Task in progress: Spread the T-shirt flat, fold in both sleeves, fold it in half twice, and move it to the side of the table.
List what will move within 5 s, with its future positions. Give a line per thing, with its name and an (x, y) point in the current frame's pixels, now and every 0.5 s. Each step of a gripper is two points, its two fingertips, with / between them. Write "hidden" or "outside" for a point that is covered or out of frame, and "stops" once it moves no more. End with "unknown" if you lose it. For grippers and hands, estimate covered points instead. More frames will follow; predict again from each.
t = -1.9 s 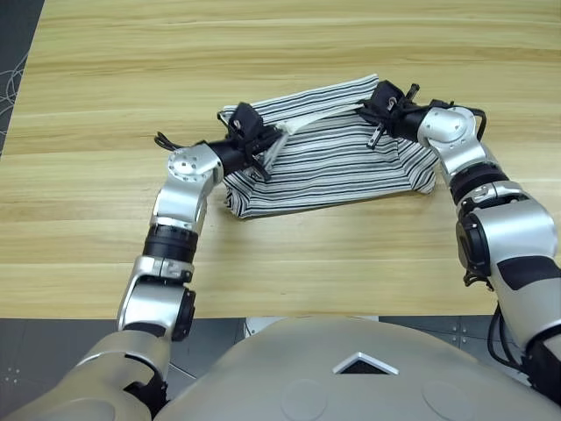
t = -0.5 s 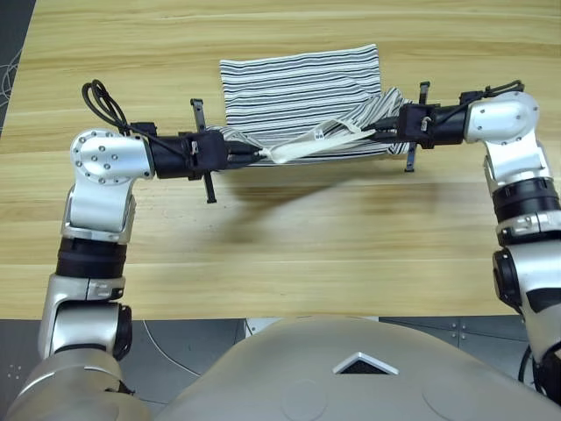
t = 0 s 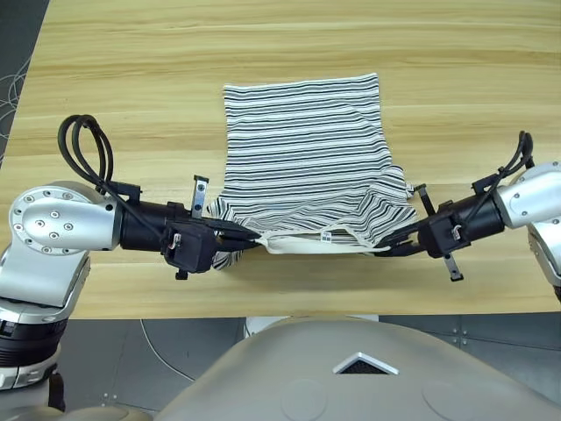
black and white striped T-shirt: (307, 178) (307, 191) (305, 192) (298, 181) (293, 173) (289, 173) (286, 172) (285, 174) stops
left gripper: (265, 238)/(264, 242) (262, 263)/(256, 283) (259, 132)/(265, 173) (250, 119)/(265, 147) (243, 111)/(263, 131) (238, 111)/(258, 131) (233, 111)/(253, 131) (229, 111)/(250, 130) (225, 111)/(246, 130) (209, 95)/(228, 122) (155, 182)/(166, 195)
right gripper: (373, 248)/(373, 253) (365, 251)/(373, 272) (346, 141)/(347, 182) (333, 133)/(331, 168) (337, 134)/(332, 165) (366, 148)/(358, 179) (391, 159)/(382, 190) (402, 159)/(393, 192) (413, 160)/(405, 194) (399, 138)/(390, 174) (395, 155)/(385, 188)

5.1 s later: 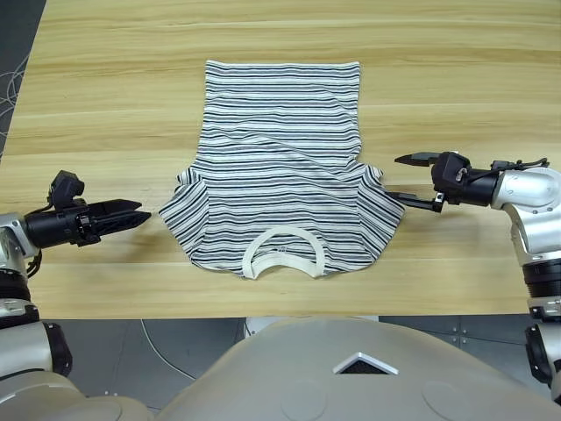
left gripper: (142, 204)/(152, 214) (159, 203)/(167, 210) (167, 208)/(175, 214) (172, 211)/(178, 214) (173, 203)/(177, 205) (174, 212)/(179, 215) (173, 206)/(179, 209) (195, 204)/(202, 206) (230, 210)/(235, 215) (235, 207)/(239, 222) (208, 152)/(217, 177)
right gripper: (394, 160)/(385, 193) (398, 162)/(387, 195) (398, 162)/(387, 194) (397, 162)/(386, 194) (396, 162)/(384, 194) (395, 163)/(383, 195) (390, 164)/(379, 195) (386, 164)/(376, 195) (385, 164)/(374, 195) (392, 160)/(382, 190) (426, 142)/(416, 165)

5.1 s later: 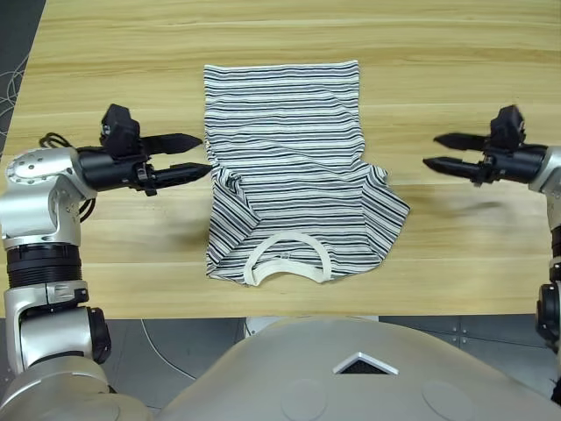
left gripper: (202, 141)/(213, 168) (187, 136)/(202, 159) (171, 132)/(191, 150) (168, 131)/(188, 149) (168, 131)/(188, 149) (173, 129)/(193, 147) (181, 129)/(200, 147) (182, 129)/(201, 147) (188, 129)/(206, 148) (196, 128)/(214, 148) (194, 119)/(215, 146)
right gripper: (433, 139)/(422, 160) (413, 166)/(407, 187) (393, 193)/(391, 214) (395, 204)/(391, 215) (394, 207)/(390, 212) (385, 203)/(381, 208) (351, 209)/(347, 214) (345, 217)/(342, 227) (335, 216)/(338, 236) (316, 218)/(323, 235) (342, 203)/(346, 220)

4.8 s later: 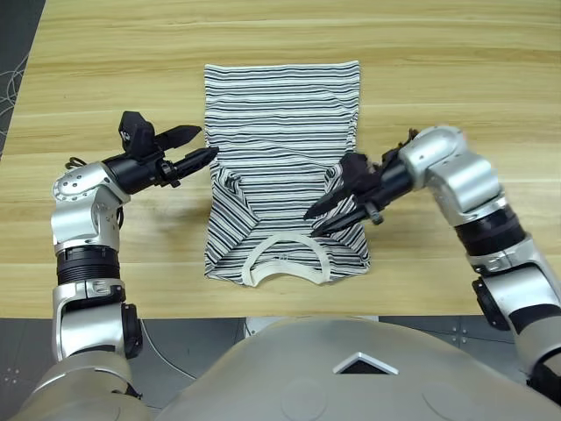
black and white striped T-shirt: (284, 173) (284, 173) (284, 173) (284, 173) (285, 173) (285, 174) (287, 171) (299, 189) (306, 194) (308, 181) (307, 168)
left gripper: (202, 128)/(219, 148) (182, 104)/(208, 144) (201, 159)/(212, 190) (221, 214)/(216, 237) (232, 230)/(226, 246) (241, 236)/(238, 244) (253, 229)/(251, 232) (242, 244)/(239, 249) (234, 235)/(231, 241) (231, 189)/(229, 196) (235, 150)/(233, 156)
right gripper: (303, 218)/(310, 235) (401, 181)/(399, 198) (380, 205)/(382, 220) (360, 229)/(365, 241) (351, 235)/(356, 244) (345, 235)/(349, 241) (343, 232)/(346, 236) (373, 241)/(376, 251) (393, 221)/(395, 236) (396, 160)/(396, 174) (381, 145)/(381, 154)

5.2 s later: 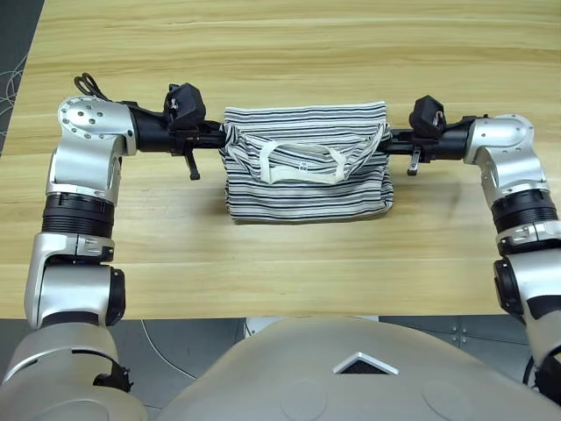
black and white striped T-shirt: (307, 162) (308, 159) (312, 147) (321, 137) (321, 137) (314, 151) (307, 165) (304, 172) (306, 168) (311, 176) (315, 190)
left gripper: (236, 134)/(235, 139) (247, 136)/(248, 141) (230, 128)/(235, 132) (215, 112)/(221, 115) (244, 91)/(263, 103) (265, 84)/(274, 100) (287, 76)/(286, 96) (287, 89)/(284, 109) (255, 131)/(261, 146) (266, 96)/(275, 118) (292, 25)/(301, 60)
right gripper: (374, 139)/(374, 146) (365, 136)/(365, 141) (365, 109)/(359, 112) (390, 95)/(385, 101) (396, 72)/(380, 77) (379, 125)/(370, 136) (362, 177)/(360, 195) (356, 203)/(356, 224) (366, 187)/(364, 206) (360, 193)/(361, 213) (349, 202)/(353, 223)

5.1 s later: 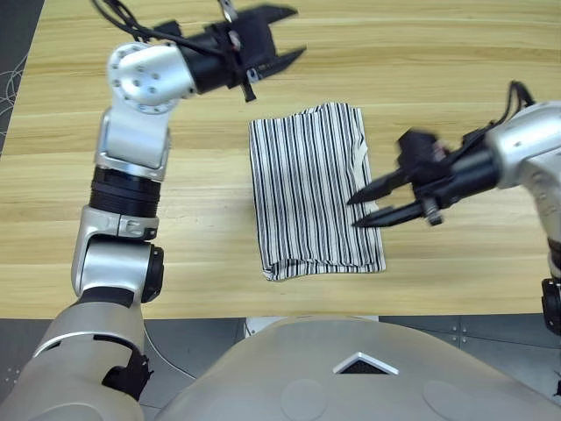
left gripper: (297, 11)/(307, 48) (237, 149)/(239, 186) (268, 253)/(255, 281) (283, 241)/(272, 269) (288, 236)/(279, 263) (287, 236)/(280, 258) (285, 246)/(281, 255) (288, 230)/(284, 236) (273, 229)/(270, 237) (267, 207)/(264, 216) (264, 176)/(261, 188)
right gripper: (346, 203)/(352, 225) (397, 177)/(398, 208) (384, 242)/(395, 265) (361, 241)/(373, 262) (346, 236)/(360, 257) (344, 235)/(356, 252) (349, 245)/(356, 252) (350, 244)/(355, 248) (367, 253)/(371, 261) (366, 226)/(369, 236) (359, 189)/(361, 201)

